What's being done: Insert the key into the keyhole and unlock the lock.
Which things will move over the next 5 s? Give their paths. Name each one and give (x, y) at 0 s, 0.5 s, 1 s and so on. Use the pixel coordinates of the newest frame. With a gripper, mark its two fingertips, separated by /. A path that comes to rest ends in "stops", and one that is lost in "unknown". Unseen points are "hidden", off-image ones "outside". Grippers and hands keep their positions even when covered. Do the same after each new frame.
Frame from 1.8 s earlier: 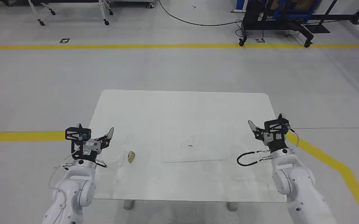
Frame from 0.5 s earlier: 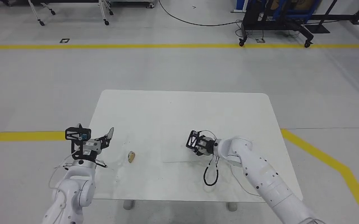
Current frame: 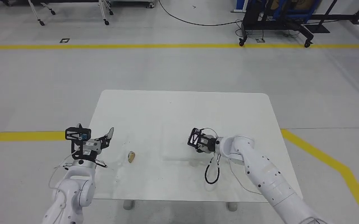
small silver key: hidden hidden (185, 141) (182, 140) (177, 138) (173, 135) (168, 135) (164, 136) (165, 136) (165, 137) (163, 143)
robot's left gripper: (80, 125)/(116, 129) (80, 125)/(116, 129) (80, 125)/(116, 129) (80, 125)/(116, 129) (121, 124)/(143, 133) (157, 139)/(157, 137) (163, 137)/(165, 138) stops
robot's right gripper: (189, 141)/(190, 141) (193, 138)/(194, 138) (188, 140)/(188, 140) (185, 130)/(185, 130) (182, 134)/(182, 133) (176, 131)/(176, 130) (171, 129)/(171, 129) (165, 133)/(165, 132) (165, 134)/(165, 133) (167, 132)/(167, 132) (171, 134)/(170, 132)

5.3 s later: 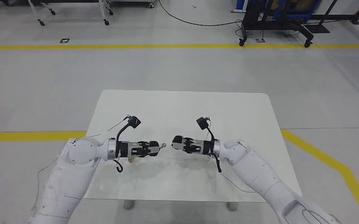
small silver key: (162, 146) (163, 151) (165, 156) (168, 151) (198, 130) stops
robot's left gripper: (161, 149)/(161, 149) (162, 157)/(162, 157) (163, 157)/(164, 158) (156, 144)/(162, 149) (128, 125)/(139, 130) (123, 122)/(135, 123) (109, 138)/(137, 150) (124, 149)/(136, 157) (128, 153)/(129, 154) (134, 153)/(134, 153) (134, 151)/(136, 153)
robot's right gripper: (172, 145)/(173, 141) (166, 155)/(167, 151) (165, 154)/(165, 154) (169, 150)/(169, 150) (200, 130)/(200, 130) stops

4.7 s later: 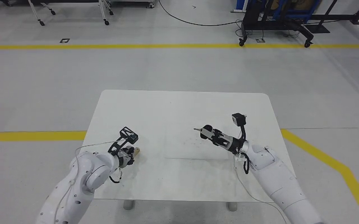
small silver key: (199, 130) (199, 130) (199, 130) (199, 129) (200, 128) (202, 129) (202, 128) (198, 118) (199, 112) (204, 111) (210, 111)
brass padlock: (135, 151) (135, 151) (134, 150) (140, 147) (147, 144) (162, 139) (170, 136) (175, 135) (178, 131) (177, 124) (176, 118)
robot's left gripper: (134, 152)/(135, 154) (135, 149)/(138, 152) (135, 148)/(136, 149) (135, 137)/(136, 138) (141, 139)/(141, 139) (167, 137)/(167, 137) (169, 136)/(169, 135) (177, 136)/(177, 136) (179, 133)/(179, 133) (179, 127)/(179, 127) (183, 114)/(183, 114)
robot's right gripper: (201, 130)/(201, 129) (201, 130)/(201, 129) (201, 130)/(201, 129) (201, 130)/(201, 129) (201, 130)/(201, 129) (210, 124)/(210, 124) (206, 130)/(206, 130) (198, 116)/(198, 116) (186, 118)/(186, 118) (194, 116)/(194, 116) (213, 113)/(213, 113)

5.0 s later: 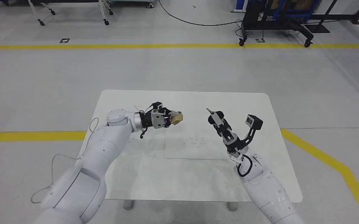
small silver key: (210, 111) (201, 111) (191, 130) (190, 136) (191, 137) (190, 136) (189, 135) (189, 135) stops
brass padlock: (176, 118) (177, 121) (182, 125) (184, 127) stops
robot's left gripper: (183, 114)/(183, 114) (182, 118)/(182, 117) (186, 124)/(186, 124) (189, 126)/(189, 126) stops
robot's right gripper: (213, 113)/(213, 113) (205, 113)/(205, 113) (191, 134)/(191, 133) (192, 138)/(192, 138) (192, 138)/(192, 138) (193, 136)/(193, 136) (190, 135)/(190, 135) (190, 135)/(190, 134) (191, 134)/(191, 134) (192, 135)/(192, 135) (195, 134)/(195, 134)

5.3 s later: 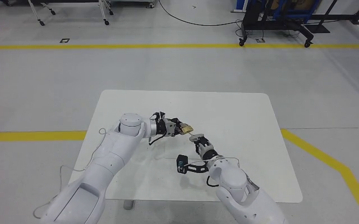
small silver key: (191, 135) (192, 135) (192, 134) (191, 134) (189, 134) (188, 132) (187, 128) (187, 129) (187, 131) (188, 135) (186, 131)
robot's left gripper: (189, 127)/(189, 126) (189, 127)/(189, 127) (188, 128)/(188, 127) (189, 127)/(189, 127) (190, 128)/(190, 127) (188, 125)/(188, 125) (185, 119)/(185, 119) (184, 117)/(184, 117) (187, 122)/(187, 122) (187, 124)/(187, 124) (183, 121)/(184, 121)
robot's right gripper: (194, 135)/(194, 135) (195, 134)/(195, 134) (193, 134)/(193, 134) (194, 134)/(194, 134) (192, 135)/(192, 134) (192, 140)/(191, 126) (193, 147)/(192, 122) (186, 150)/(192, 128) (185, 138)/(185, 138) (185, 140)/(185, 139) (185, 155)/(191, 125)

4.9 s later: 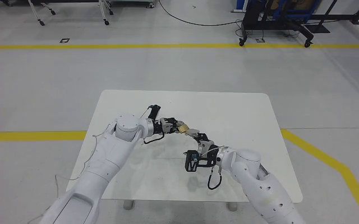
small silver key: (186, 133) (187, 125) (186, 127) (186, 128) (190, 127) (191, 128) (194, 127) (198, 126) (193, 134) (189, 152) (181, 147)
brass padlock: (182, 127) (182, 119) (182, 120) (182, 122) (185, 122) (186, 123) (188, 123) (190, 123) (187, 128) (186, 145) (186, 142)
robot's left gripper: (184, 124)/(184, 124) (183, 115)/(183, 115) (183, 116)/(183, 116) (184, 117)/(184, 117) (185, 118)/(186, 118) (187, 119)/(187, 119) (188, 119)/(188, 119) (187, 119)/(187, 118) (185, 122)/(185, 122) (185, 140)/(187, 139) (175, 132)/(194, 127)
robot's right gripper: (185, 154)/(190, 128) (185, 145)/(195, 120) (184, 133)/(189, 123) (186, 128)/(186, 128) (190, 127)/(190, 126) (191, 127)/(191, 127) (196, 125)/(196, 125) (198, 124)/(199, 124) (206, 131)/(225, 109) (211, 133)/(234, 109) (215, 129)/(239, 106)

